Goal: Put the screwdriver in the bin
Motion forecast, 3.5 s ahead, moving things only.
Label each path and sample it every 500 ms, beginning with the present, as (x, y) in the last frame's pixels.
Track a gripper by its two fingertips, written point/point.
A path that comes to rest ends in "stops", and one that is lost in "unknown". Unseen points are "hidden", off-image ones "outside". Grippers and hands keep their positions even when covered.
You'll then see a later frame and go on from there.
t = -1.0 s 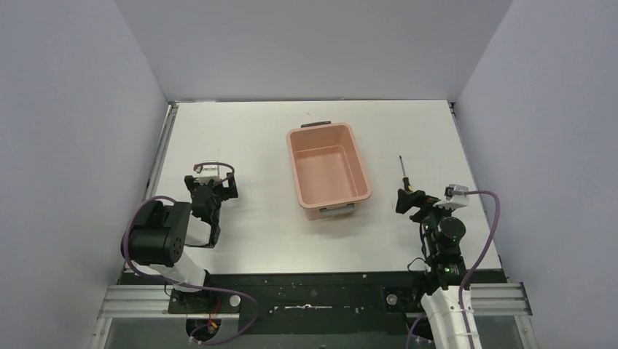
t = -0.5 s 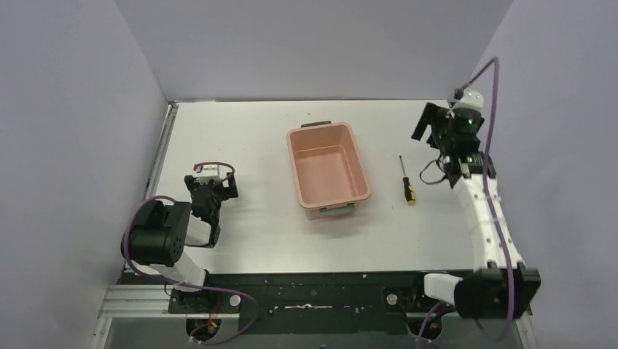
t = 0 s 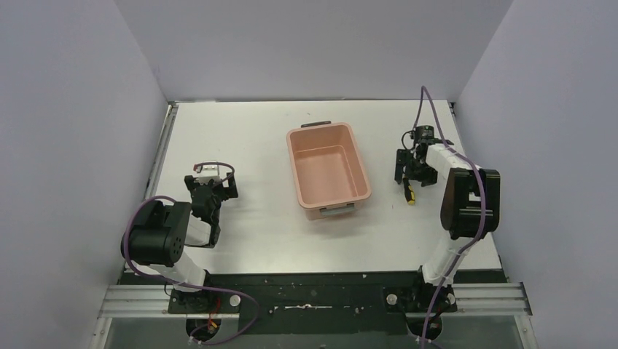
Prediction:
screwdriver with black and yellow handle: (407, 180) (415, 164) (377, 120) (329, 157) (322, 184) stops
right gripper: (398, 181)/(425, 184) (412, 169)/(419, 169) (375, 125)/(381, 125) (327, 163)/(334, 161) (320, 191)/(328, 188) (339, 156)/(360, 157) (373, 186)/(396, 189) (381, 201)/(403, 204)

